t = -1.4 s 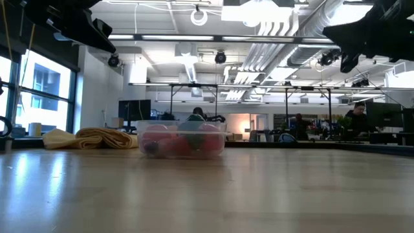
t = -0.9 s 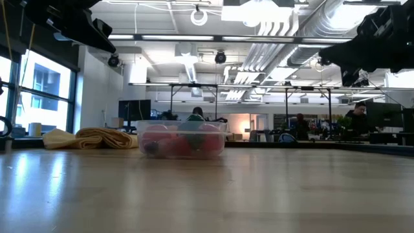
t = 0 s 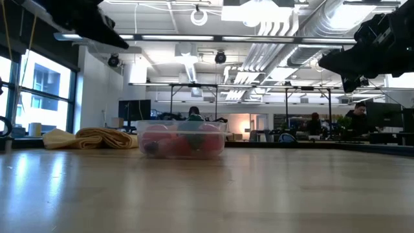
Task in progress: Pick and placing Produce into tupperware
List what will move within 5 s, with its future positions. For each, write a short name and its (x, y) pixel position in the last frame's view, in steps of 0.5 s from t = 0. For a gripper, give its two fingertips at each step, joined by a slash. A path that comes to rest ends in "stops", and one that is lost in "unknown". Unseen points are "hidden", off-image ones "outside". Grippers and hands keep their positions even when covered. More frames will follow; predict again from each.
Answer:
robot's left gripper: (126, 49)/(126, 49) outside outside outside outside (106, 39)/(105, 39) (108, 64)/(107, 64) stops

